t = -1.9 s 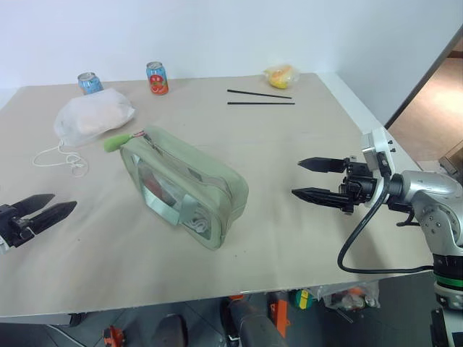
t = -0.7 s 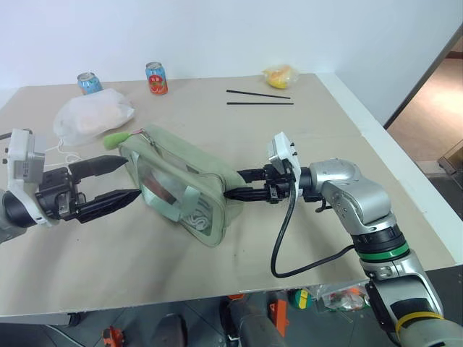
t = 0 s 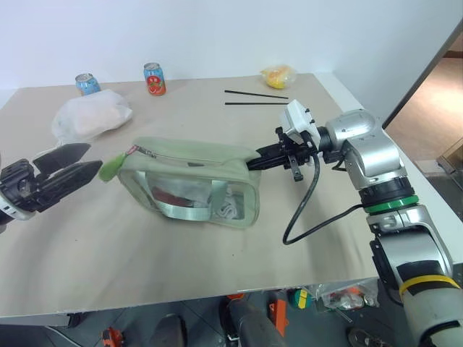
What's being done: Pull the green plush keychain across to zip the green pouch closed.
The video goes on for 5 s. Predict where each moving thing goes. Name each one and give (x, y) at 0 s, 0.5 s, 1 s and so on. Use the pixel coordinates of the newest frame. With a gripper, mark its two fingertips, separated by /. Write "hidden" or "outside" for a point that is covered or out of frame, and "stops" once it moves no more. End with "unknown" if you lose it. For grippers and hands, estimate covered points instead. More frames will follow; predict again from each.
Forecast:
green zippered pouch: (190, 181) (182, 175) (180, 174) (180, 174) (181, 174) (181, 172) (181, 171) (182, 172) stops
left gripper: (91, 145)/(103, 162) (85, 147)/(96, 161) (85, 152)/(97, 166) (112, 157)/(123, 179) (122, 159)/(133, 184) (95, 163)/(101, 175) (84, 173)/(91, 175) (92, 173)/(103, 175) (100, 173)/(114, 175) (105, 170)/(116, 172) (106, 161)/(111, 162)
right gripper: (244, 160)/(245, 166) (227, 142)/(231, 164) (265, 115)/(263, 146) (250, 154)/(252, 190) (238, 170)/(238, 187) (236, 167)/(234, 173) (236, 164)/(234, 170) (238, 166)/(235, 171) (239, 167)/(237, 173) stops

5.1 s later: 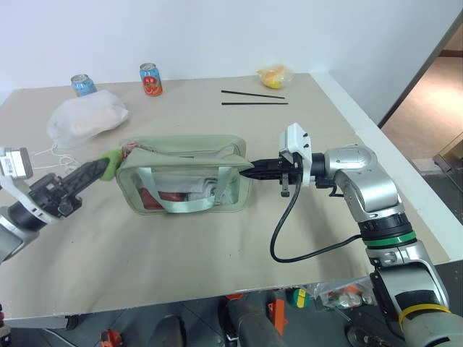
green zippered pouch: (184, 174) (186, 173) (186, 173) (186, 173) (186, 173) (188, 174) (193, 174) (198, 174) (202, 174) (205, 175) (208, 173)
green plush ring keychain: (110, 165) (160, 144) (167, 138) (165, 137) (163, 137) (164, 137) (167, 137) (172, 137) (175, 139) (177, 142) (202, 132)
left gripper: (106, 158)/(110, 160) (160, 141)/(166, 145) (152, 148)/(161, 159) (103, 157)/(110, 166) (119, 173)/(126, 180) (131, 175)/(137, 178) (136, 175)/(141, 177) (142, 176)/(147, 178) (145, 176)/(150, 178) (147, 177)/(152, 179) (150, 176)/(155, 179)
right gripper: (241, 168)/(239, 173) (242, 167)/(239, 172) (242, 167)/(240, 172) (242, 167)/(241, 173) (241, 166)/(239, 171) (245, 166)/(242, 175) (250, 139)/(241, 157) (248, 74)/(229, 100) (208, 98)/(195, 120) (179, 123)/(172, 140) (202, 116)/(198, 123)

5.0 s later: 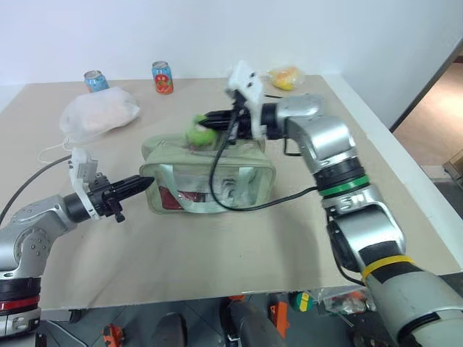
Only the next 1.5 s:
green plush ring keychain: (202, 132) (300, 129) (276, 181) (274, 183)
left gripper: (150, 176)/(155, 179) (154, 179)/(159, 181) (151, 180)/(156, 182) (128, 178)/(138, 184)
right gripper: (202, 116)/(198, 123) (302, 123)/(300, 126) (270, 178)/(268, 181) (317, 158)/(306, 170)

